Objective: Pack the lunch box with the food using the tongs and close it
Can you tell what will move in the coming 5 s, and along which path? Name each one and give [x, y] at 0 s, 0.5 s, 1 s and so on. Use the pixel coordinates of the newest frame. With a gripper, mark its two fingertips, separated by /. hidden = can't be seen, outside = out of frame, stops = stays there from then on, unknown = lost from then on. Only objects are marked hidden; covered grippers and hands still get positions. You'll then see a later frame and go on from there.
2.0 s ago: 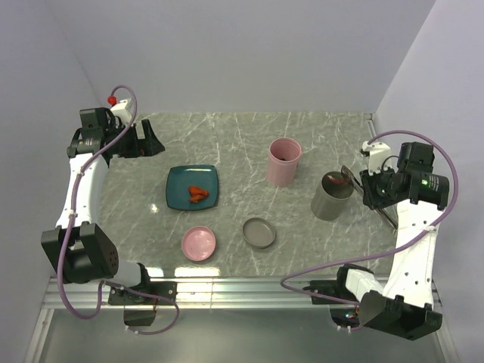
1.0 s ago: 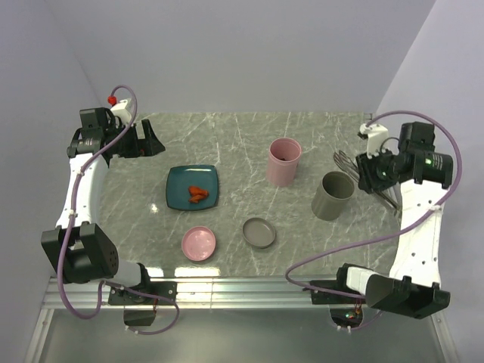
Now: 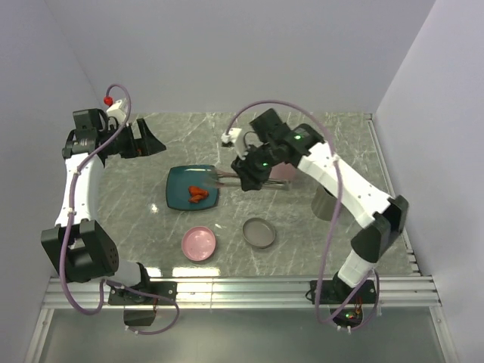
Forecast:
metal tongs: [247, 181] [223, 183] [215, 189] [215, 190] [215, 193] [218, 189] [223, 191] [225, 193] [230, 171] [305, 157] [348, 189]
large orange chicken piece: [198, 191] [198, 191] [198, 191] [198, 190] [199, 190] [202, 185] [203, 185] [202, 185] [205, 160] [280, 131] [331, 161]
robot's right gripper: [244, 188]/[248, 179] [218, 190]/[223, 180] [213, 196]/[219, 187] [214, 196]/[221, 186] [214, 198]/[221, 188] [217, 193]/[223, 185] [223, 197]/[229, 187] [226, 198]/[230, 191] [227, 180]/[232, 174] [299, 154]/[306, 150] [344, 192]/[352, 190]

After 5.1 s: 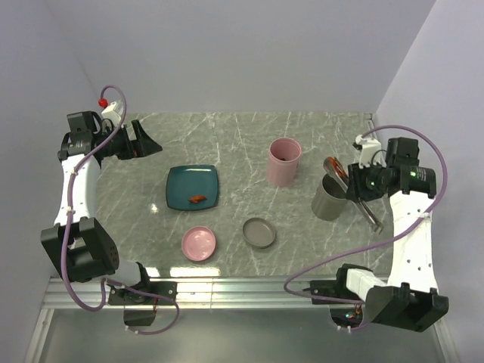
metal tongs: [353, 194] [359, 199] [359, 199] [344, 180] [312, 167] [262, 177] [225, 185] [223, 187] [222, 188] [224, 189] [220, 178]
large orange chicken piece: [337, 166] [341, 178] [340, 188] hidden hidden hidden hidden hidden hidden hidden hidden
small orange chicken piece: [197, 199] [197, 199] [197, 199] [197, 199] [197, 199] [197, 199] [197, 199] [197, 199] [198, 198] [199, 195] [197, 181]
robot's right gripper: [348, 195]/[356, 193] [353, 203]/[362, 201] [350, 206]/[362, 203] [355, 181]/[367, 177] [302, 171]/[309, 162] [244, 185]/[247, 173] [225, 193]/[226, 180] [222, 196]/[223, 183] [222, 198]/[223, 186] [226, 195]/[226, 189] [219, 184]/[220, 179]

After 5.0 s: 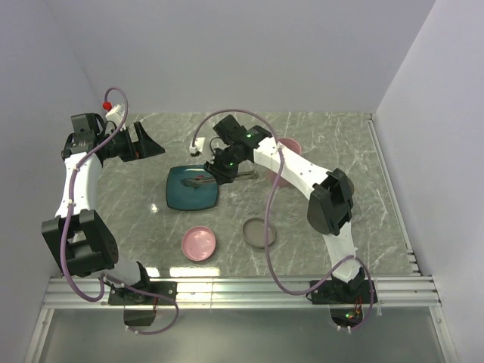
metal tongs: [219, 178] [224, 171] [228, 171] [225, 171] [219, 173] [219, 178] [219, 180] [216, 184] [231, 167] [290, 151] [338, 175]
small orange chicken piece: [197, 180] [199, 173] [200, 175] [200, 176] [200, 176] [202, 175] [202, 174] [201, 177] [204, 156] [263, 130] [316, 150]
robot's right gripper: [218, 184]/[219, 179] [223, 178]/[225, 168] [227, 178]/[233, 169] [221, 176]/[230, 171] [214, 179]/[223, 174] [215, 184]/[223, 180] [215, 187]/[222, 183] [214, 188]/[218, 185] [220, 174]/[224, 170] [287, 152]/[292, 149] [338, 172]/[344, 171]

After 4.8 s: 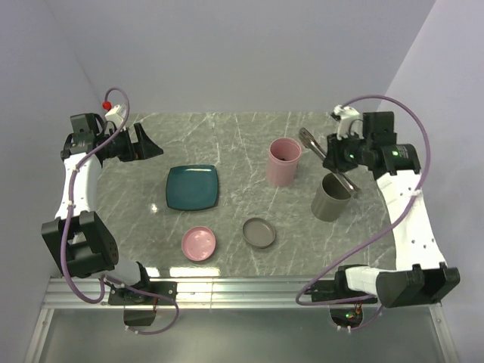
metal tongs: [330, 163] [355, 199] [359, 204] [360, 198] [340, 163] [274, 141] [244, 140] [229, 146] [226, 157] [218, 166] [216, 177]
small orange chicken piece: [307, 138] [334, 174] [338, 179] hidden hidden hidden hidden hidden hidden hidden hidden
robot's right gripper: [324, 164]/[330, 161] [349, 199]/[356, 198] [353, 206]/[360, 205] [352, 202]/[363, 200] [337, 164]/[346, 161] [267, 145]/[274, 141] [234, 141]/[241, 139] [226, 149]/[232, 147] [226, 171]/[231, 166] [216, 171]/[218, 164] [216, 184]/[218, 175]

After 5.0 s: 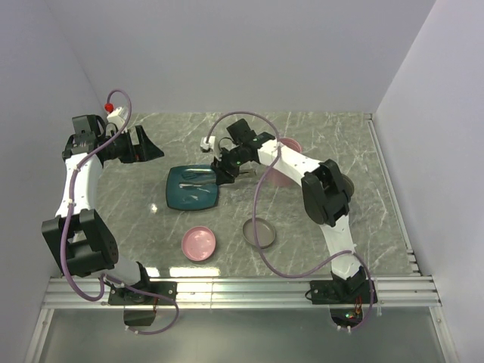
metal tongs: [216, 177] [213, 182] [213, 182] [212, 183] stops
robot's left gripper: [146, 155]/[163, 153] [146, 154]/[163, 153] [146, 154]/[163, 153] [146, 155]/[163, 153] [146, 154]/[163, 153] [147, 155]/[163, 153] [143, 149]/[161, 148] [146, 145]/[166, 156] [228, 207]/[221, 232] [255, 234]/[247, 245] [253, 240]/[248, 246]
robot's right gripper: [216, 184]/[218, 175] [216, 191]/[217, 181] [215, 191]/[217, 178] [214, 196]/[215, 180] [213, 195]/[214, 177] [211, 195]/[213, 176] [207, 167]/[211, 143] [260, 222]/[263, 197] [291, 199]/[304, 181] [298, 179]/[316, 166] [303, 172]/[321, 162]

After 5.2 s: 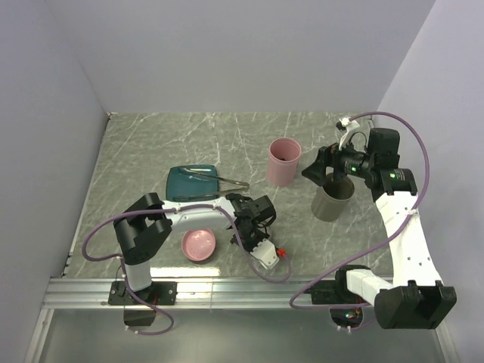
round grey lid: [257, 232] [262, 220] [265, 167] [252, 150] [251, 154] [251, 154] [250, 151] [250, 152] [256, 150] [284, 153] [333, 171]
robot's left gripper: [250, 247]/[247, 250] [263, 240]/[263, 240] [258, 178]/[258, 178] [244, 160]/[244, 160] [243, 161]/[243, 161] [243, 163]/[243, 163] [244, 160]/[244, 160] [245, 162]/[244, 162] [250, 155]/[244, 160] [226, 124]/[234, 133] [205, 150]/[222, 160]
robot's right gripper: [303, 171]/[321, 162] [306, 167]/[325, 156] [319, 143]/[340, 130] [292, 168]/[305, 142] [264, 173]/[273, 145] [256, 164]/[264, 146] [253, 163]/[259, 149] [254, 159]/[258, 150] [255, 157]/[256, 155] [291, 147]/[291, 146] [341, 170]/[341, 169]

